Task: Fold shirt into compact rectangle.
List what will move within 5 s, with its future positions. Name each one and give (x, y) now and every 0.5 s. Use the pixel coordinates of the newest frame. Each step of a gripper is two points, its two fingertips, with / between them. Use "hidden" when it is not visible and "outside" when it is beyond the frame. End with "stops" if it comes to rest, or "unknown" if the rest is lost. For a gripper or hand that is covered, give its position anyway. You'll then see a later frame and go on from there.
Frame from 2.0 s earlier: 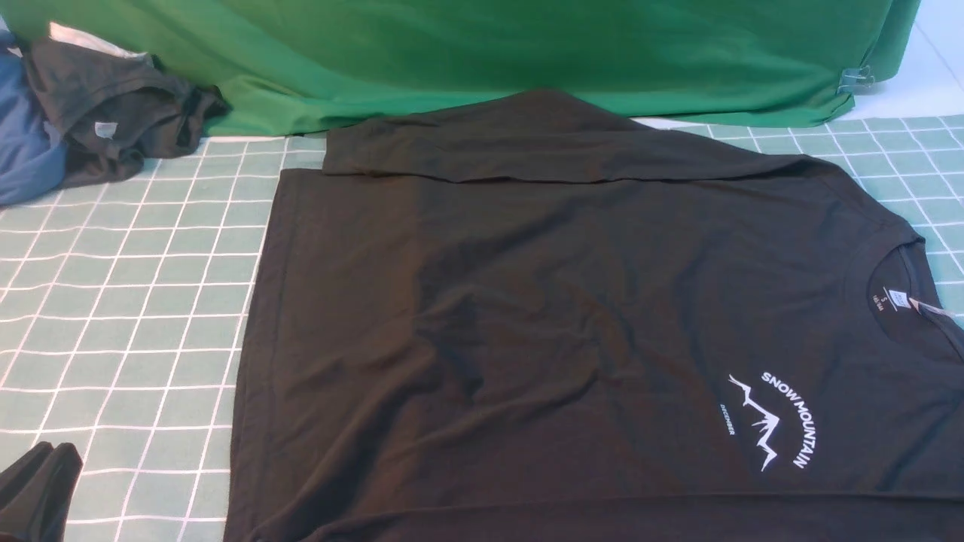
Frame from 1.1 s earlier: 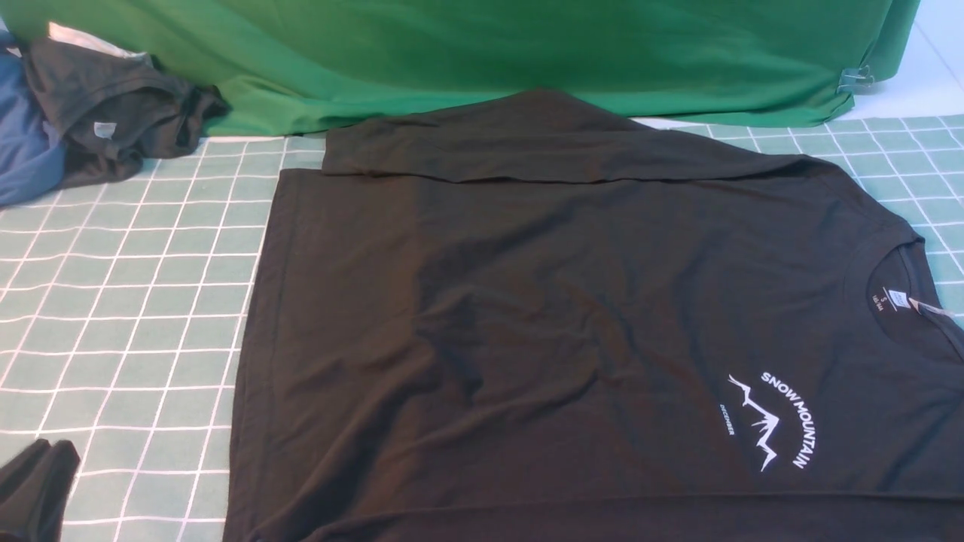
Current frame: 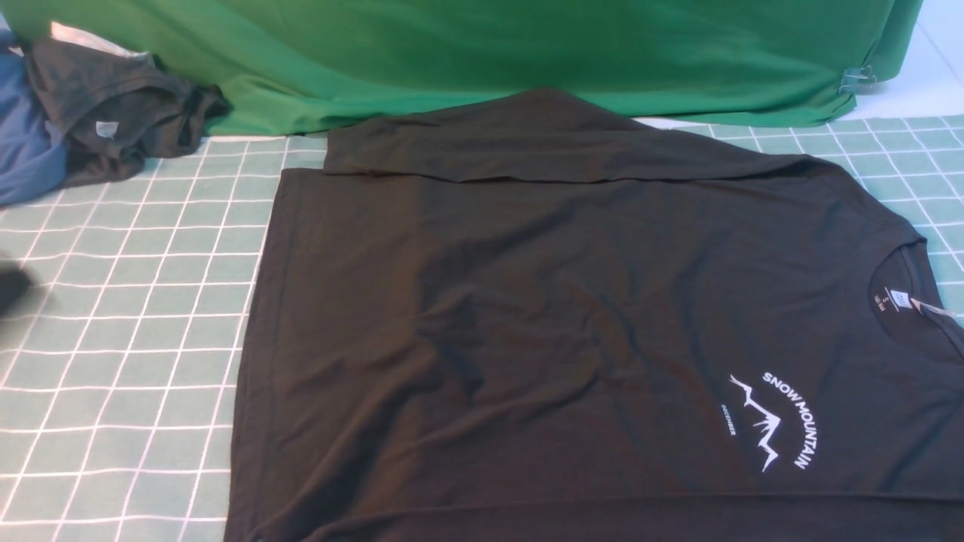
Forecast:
robot's left gripper: (6, 286)/(11, 283) outside outside outside outside outside (305, 411)/(306, 411) (298, 276)/(299, 276) (297, 262)/(299, 262) (290, 267)/(292, 268) (274, 244)/(310, 250)

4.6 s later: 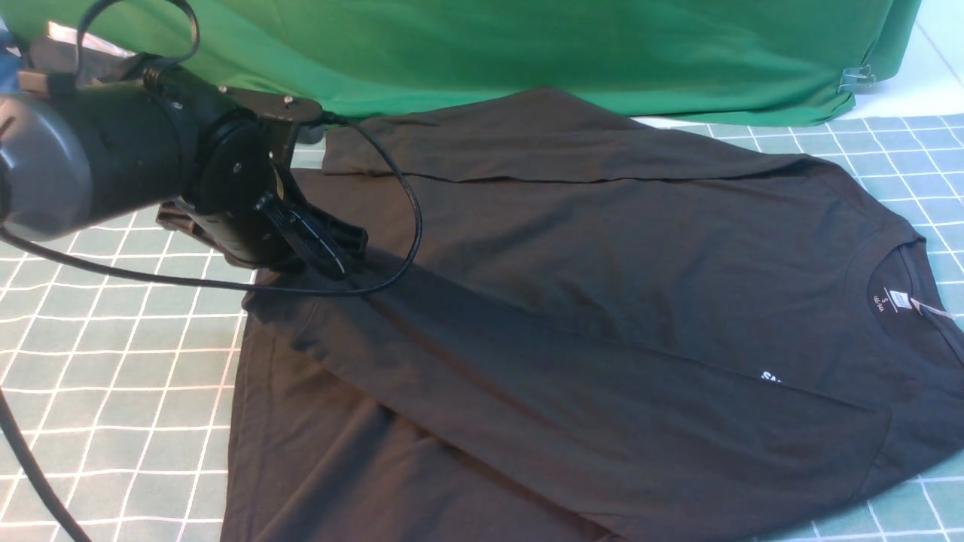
robot's left gripper: (292, 264)/(295, 264) (257, 236)/(300, 241) (299, 109)/(300, 108) (328, 160)/(354, 154) (313, 170)/(352, 162) (347, 163)/(349, 162) (335, 78)/(337, 78) (332, 116)/(334, 116) (318, 252)/(319, 252) (318, 372)/(331, 371) (213, 471)/(283, 470)

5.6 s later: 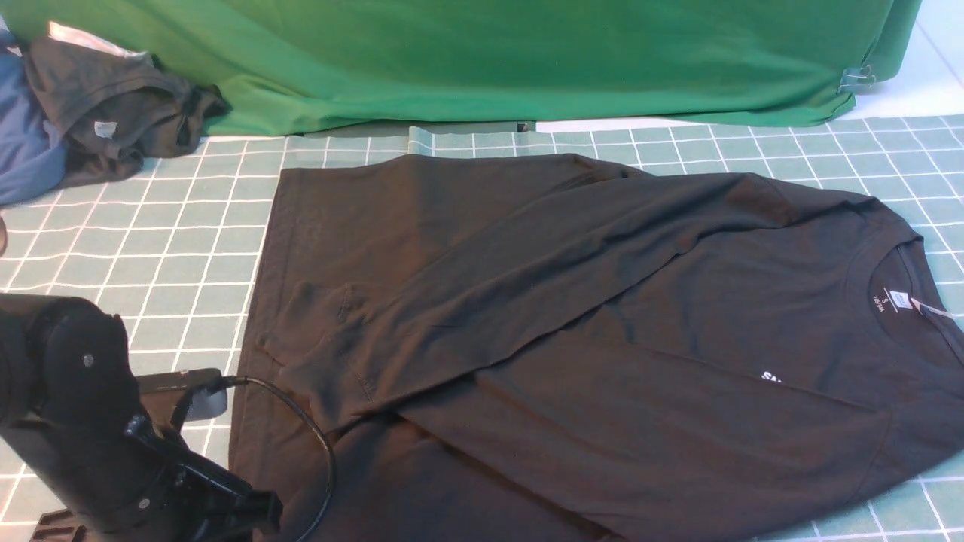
dark long-sleeve shirt: (575, 352) (567, 358) (559, 365) (559, 367) (560, 369) (559, 341) (556, 307) (554, 273) (551, 267) (551, 264) (551, 258)
robot's left gripper: outside outside outside outside (141, 537)/(143, 537) (143, 485)/(144, 485) (222, 265)/(223, 265) (271, 120)/(272, 119) (291, 131)/(292, 131) stops
robot's right gripper: outside outside outside outside/(851, 516) outside/(818, 524) (842, 529)/(844, 525) (844, 382)/(847, 379) (792, 250)/(795, 248) (737, 221)/(751, 212) (632, 222)/(663, 191) (568, 278)/(592, 245)

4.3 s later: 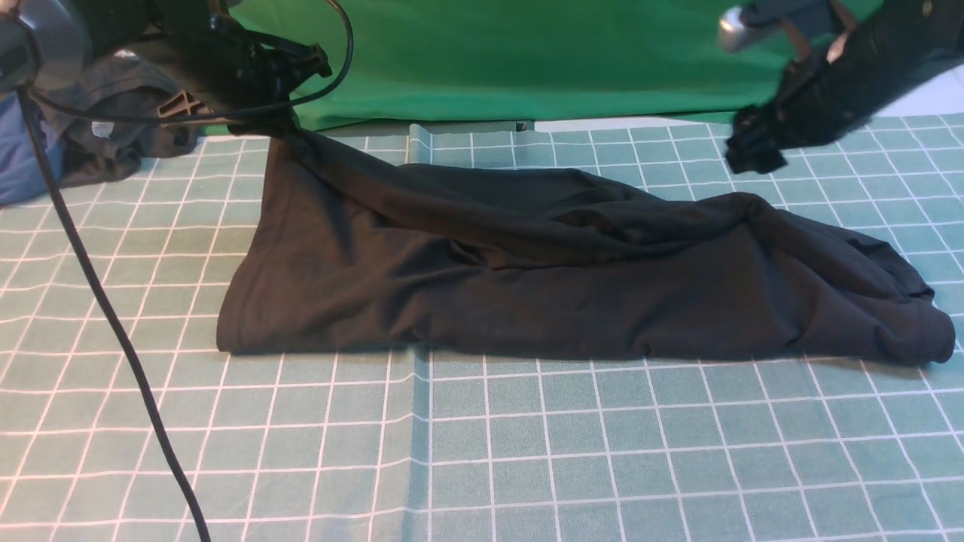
dark long-sleeve shirt: (551, 267) (551, 260) (551, 254) (553, 251) (556, 252) (559, 254) (563, 255) (566, 256) (570, 258) stops
robot's left gripper: (291, 130)/(292, 130) (295, 135)/(296, 134) (295, 134)/(296, 134) (297, 115)/(298, 115) (291, 114)/(305, 109) (286, 88)/(300, 86) (353, 233)/(353, 233) (343, 267)/(343, 267) (304, 246)/(304, 246) (300, 298)/(301, 298) (310, 313)/(310, 313)
robot's right gripper: (723, 178)/(772, 157) (571, 261)/(595, 227) (579, 265)/(582, 260) (597, 169)/(598, 167) (577, 161)/(601, 136) (665, 114)/(668, 112) (688, 243)/(689, 243) (729, 215)/(730, 215) (885, 176)/(888, 175) (844, 280)/(884, 271) (867, 272)/(870, 271)

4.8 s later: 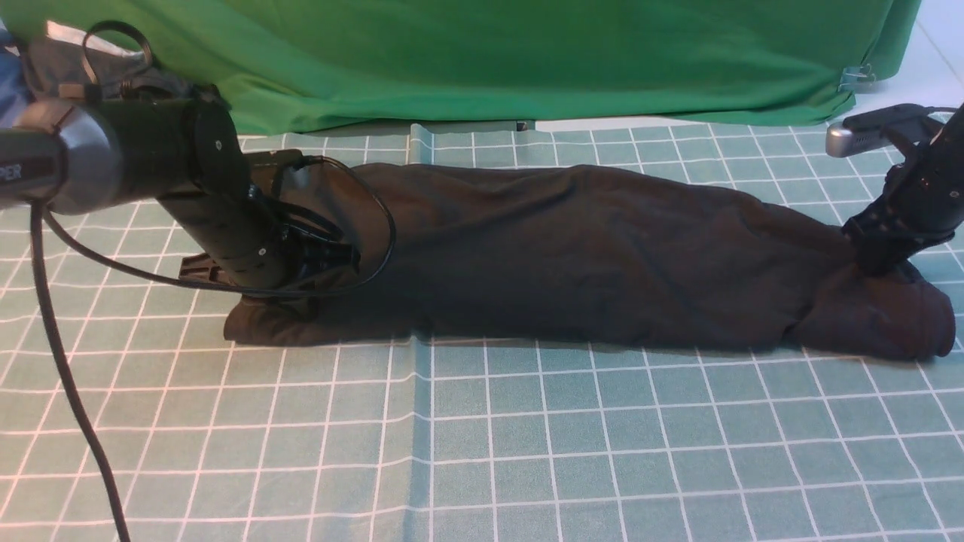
dark long-sleeve shirt: (575, 260) (570, 268) (564, 276) (559, 284) (553, 292) (548, 300) (542, 308) (536, 316) (531, 324) (525, 332) (520, 340)
robot's left gripper: (310, 314)/(310, 314) (310, 315)/(310, 315) (309, 317)/(310, 317) (261, 269)/(261, 269) (226, 303)/(258, 302) (252, 329)/(275, 327) (163, 299)/(166, 299) (148, 306)/(151, 306) (142, 368)/(145, 368) (95, 477)/(109, 475) (29, 324)/(106, 312)
robot's right gripper: (853, 283)/(864, 280) (882, 244)/(885, 243) (889, 163)/(918, 159) (799, 190)/(800, 190) (907, 215)/(909, 215) (928, 190)/(932, 189) (947, 263)/outside (836, 327)/(886, 334) (889, 381)/(894, 381) (920, 460)/(955, 460) (955, 364)/outside

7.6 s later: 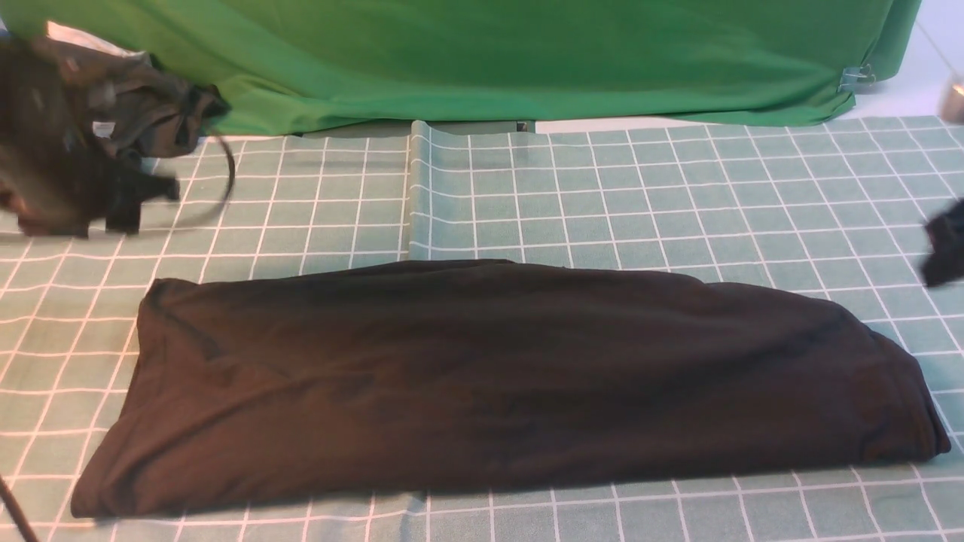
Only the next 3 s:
dark long-sleeve shirt: (491, 381) (491, 381) (491, 381) (491, 381) (491, 381) (505, 380) (584, 376)
robot's left gripper: (86, 229)/(126, 228) (281, 327)/(281, 327) (229, 301)/(229, 301) (182, 255)/(183, 255) (162, 389)/(163, 389) (164, 403)/(164, 403) (161, 408)/(161, 408)
robot's right gripper: (916, 278)/(960, 276) (688, 316)/(692, 315) (716, 281)/(722, 280) (904, 274)/(943, 274) (861, 381)/(931, 383) (846, 403)/(854, 401) outside

